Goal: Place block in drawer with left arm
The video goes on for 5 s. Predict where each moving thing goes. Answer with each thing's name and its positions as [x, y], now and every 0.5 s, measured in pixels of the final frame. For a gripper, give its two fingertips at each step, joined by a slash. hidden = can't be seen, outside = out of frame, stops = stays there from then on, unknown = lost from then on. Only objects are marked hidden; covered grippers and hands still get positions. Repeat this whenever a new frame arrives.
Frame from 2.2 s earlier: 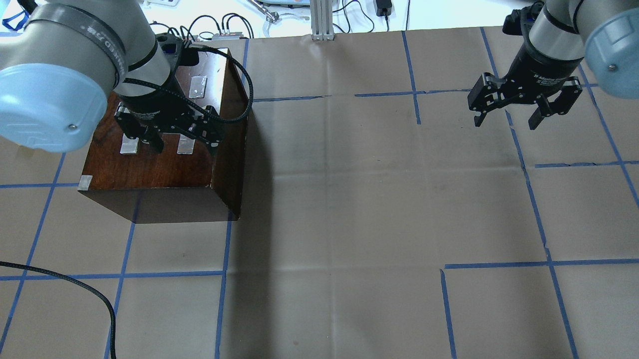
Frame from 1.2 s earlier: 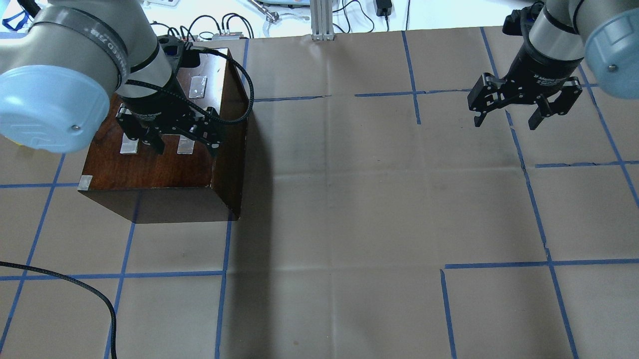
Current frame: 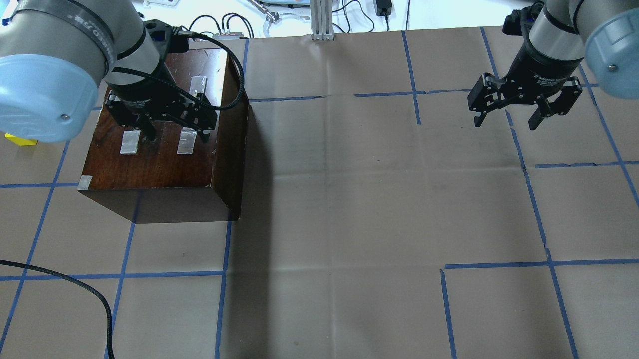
robot's left gripper: [156, 136]/[205, 138] [100, 128]/[148, 129] [45, 139]/[88, 139] [33, 141]/[68, 136] [55, 136]/[84, 128] [72, 134]/[97, 124] [79, 139]/[103, 129] [82, 142]/[107, 132] stops

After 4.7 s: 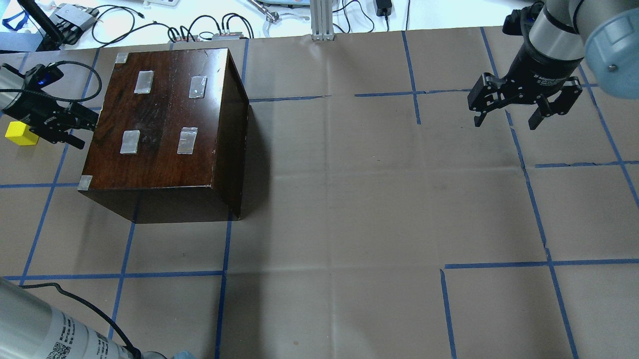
light wooden drawer: hidden hidden [130, 136] [121, 136] [107, 136] [99, 136] [93, 136] [89, 136] stops
robot's left gripper: [86, 146]/[110, 136] [82, 148]/[107, 139] [61, 154]/[89, 146] [41, 161]/[68, 153] [21, 165]/[50, 157] [12, 166]/[41, 159] [2, 164]/[32, 159] outside/[7, 138] outside/[13, 128] outside/[26, 127] [11, 135]/[40, 133]

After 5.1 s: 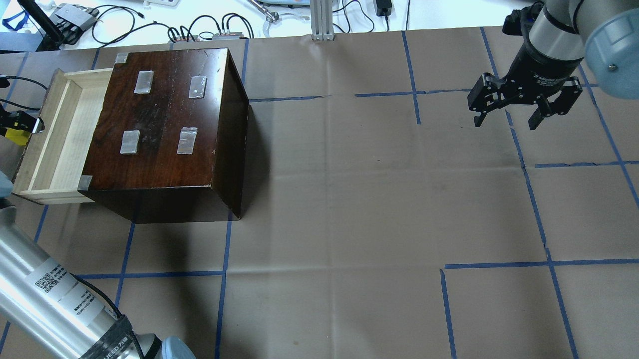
yellow block: [18, 134] [18, 134] [5, 113] [22, 121] [61, 132] [73, 140] stops
robot's left gripper: [13, 136]/[41, 134] [18, 135]/[35, 133] outside/[12, 112] [15, 126]/[36, 125] [65, 138]/[85, 137] [77, 146]/[95, 145] [69, 144]/[96, 142] [47, 130]/[80, 129] [51, 107]/[94, 107] [120, 118]/[165, 115] [159, 127]/[206, 125]

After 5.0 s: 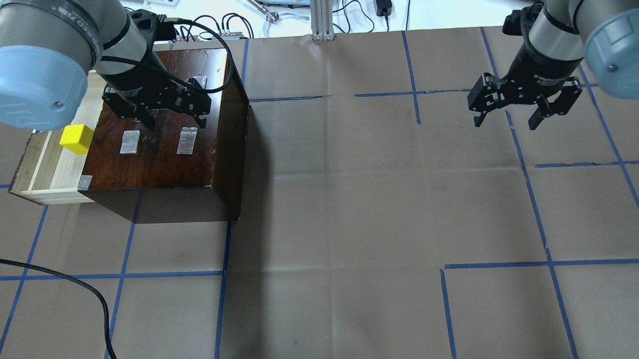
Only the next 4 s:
robot's left gripper: [158, 127]/[205, 124] [163, 134]/[209, 132] [163, 139]/[209, 137] stops

